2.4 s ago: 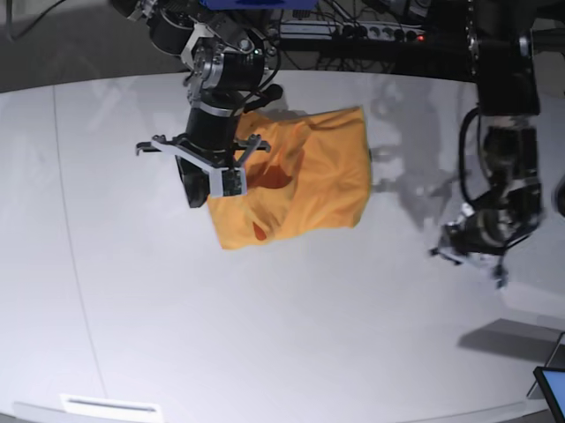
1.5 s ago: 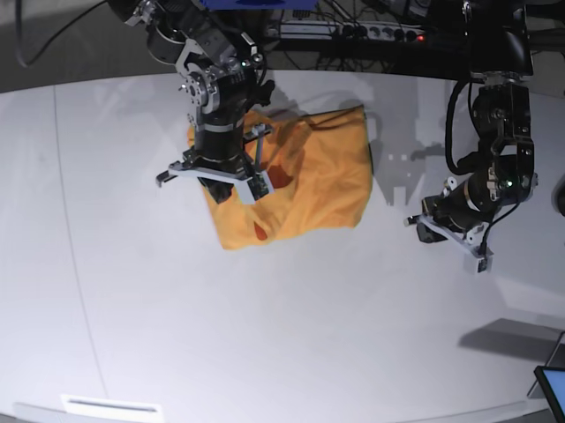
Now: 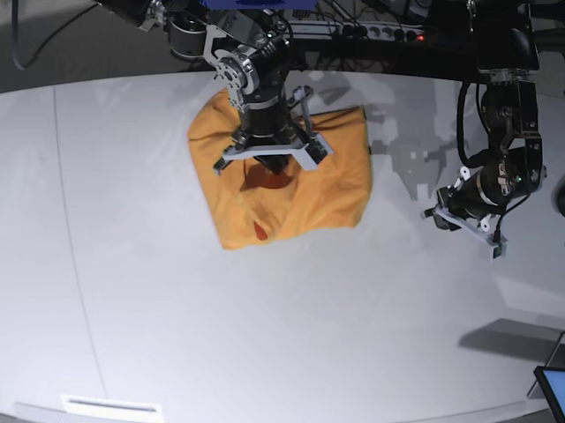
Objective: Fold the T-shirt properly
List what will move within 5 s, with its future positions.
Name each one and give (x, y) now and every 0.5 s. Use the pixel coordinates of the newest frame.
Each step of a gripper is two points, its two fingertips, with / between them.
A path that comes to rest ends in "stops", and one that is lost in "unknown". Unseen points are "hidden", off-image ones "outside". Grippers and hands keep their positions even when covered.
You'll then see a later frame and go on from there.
robot's right gripper: (275, 169)/(274, 169) (222, 205)/(222, 205) (241, 196)/(241, 196) (275, 190)/(275, 190) (314, 186)/(313, 187) (273, 183)/(272, 183) (267, 192)/(267, 192) (282, 207)/(282, 207) (305, 188)/(305, 188) (305, 216)/(305, 216) (211, 229)/(211, 229)

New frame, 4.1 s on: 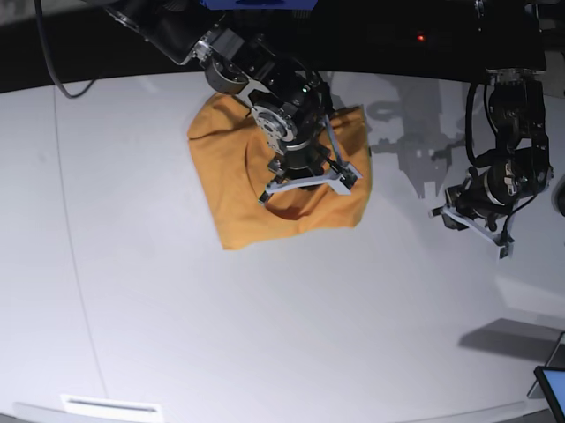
orange T-shirt: (278, 173) (278, 173) (278, 173) (278, 173) (278, 173) (278, 173) (278, 173) (275, 184) (255, 232) (219, 250) (192, 254)
robot's left gripper: (450, 214)/(439, 217) (450, 214)/(439, 217) (441, 221)/(429, 223) (417, 234)/(406, 235) (420, 225)/(409, 227) (422, 221)/(411, 223) (420, 214)/(409, 216) (421, 209)/(410, 211) (424, 210)/(413, 212) (424, 214)/(413, 216) (425, 216)/(414, 218)
robot's right gripper: (302, 187)/(302, 187) (301, 218)/(301, 218) (190, 230)/(190, 230) (200, 209)/(194, 213) (234, 192)/(218, 203) (256, 180)/(256, 180) (261, 178)/(260, 178) (264, 184)/(263, 184) (232, 232)/(232, 232) (180, 251)/(179, 251) (168, 246)/(167, 246)

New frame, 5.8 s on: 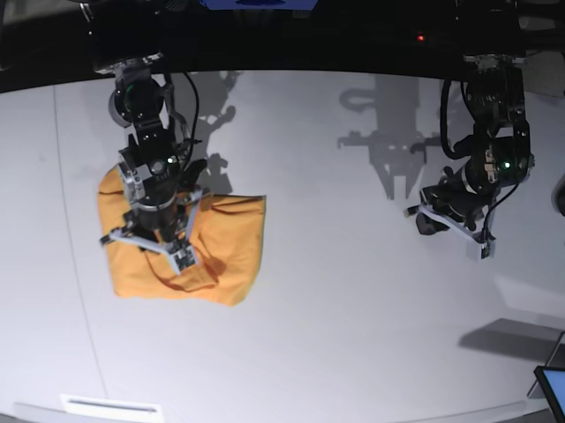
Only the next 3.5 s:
robot's left gripper: (425, 222)/(414, 224) (442, 230)/(429, 231) (390, 188)/(377, 185) (382, 151)/(368, 146) (354, 87)/(341, 81) (343, 8)/(333, 1) outside (316, 16)/(307, 13)
robot's right gripper: (164, 245)/(155, 249) (109, 248)/(108, 248) (65, 195)/(64, 195) (36, 133)/(36, 133) (36, 64)/(35, 64) outside outside (197, 14)/(197, 14)

